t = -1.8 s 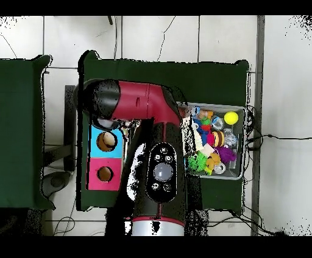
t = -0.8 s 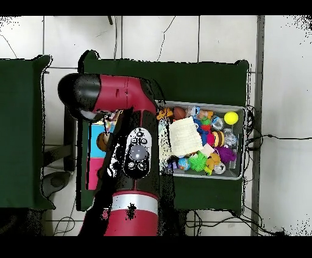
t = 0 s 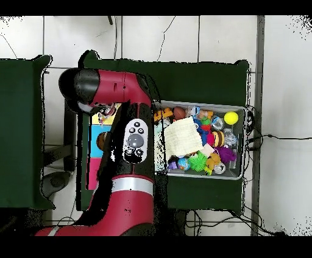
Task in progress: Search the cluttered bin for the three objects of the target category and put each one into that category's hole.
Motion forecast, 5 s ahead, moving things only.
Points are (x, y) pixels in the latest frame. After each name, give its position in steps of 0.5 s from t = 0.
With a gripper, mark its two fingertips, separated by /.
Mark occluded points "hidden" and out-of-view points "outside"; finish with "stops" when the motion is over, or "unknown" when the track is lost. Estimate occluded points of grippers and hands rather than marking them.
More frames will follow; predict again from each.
multicolored toy egg: (104, 115) (104, 117) (105, 124) (106, 131) (105, 131) (104, 131) (103, 130) (102, 127) (102, 119) (105, 111) (108, 106)
gripper: (106, 108)/(106, 108) (105, 112)/(105, 112) (103, 122)/(103, 122) (103, 129)/(103, 129) (104, 128)/(104, 128) (104, 127)/(104, 127) (104, 124)/(104, 124) (104, 123)/(104, 123) (104, 118)/(104, 118) (111, 110)/(111, 110) (114, 108)/(114, 108)

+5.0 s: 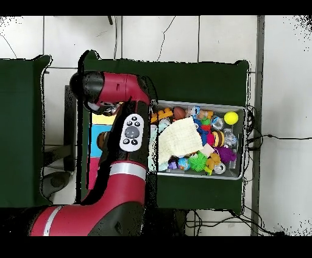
gripper: (114, 108)/(114, 108) (114, 108)/(114, 108) (116, 109)/(116, 109) (114, 112)/(114, 112) (115, 112)/(115, 112) (115, 112)/(115, 112) (116, 112)/(116, 112) (113, 111)/(113, 111) (108, 110)/(110, 111) stops

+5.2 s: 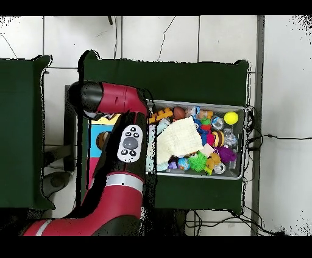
gripper: (107, 108)/(113, 113) (109, 110)/(109, 110) (109, 110)/(109, 110) (108, 107)/(108, 107) (107, 106)/(107, 106) (107, 106)/(107, 106) (105, 106)/(113, 111) stops

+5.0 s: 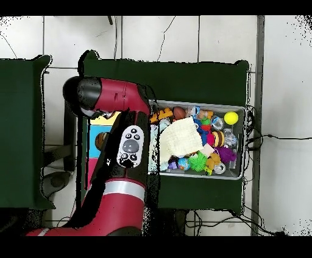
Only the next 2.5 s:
gripper: (105, 107)/(112, 112) (106, 104)/(106, 104) (103, 96)/(103, 96) (106, 99)/(106, 99) (126, 96)/(126, 96) (152, 94)/(152, 94)

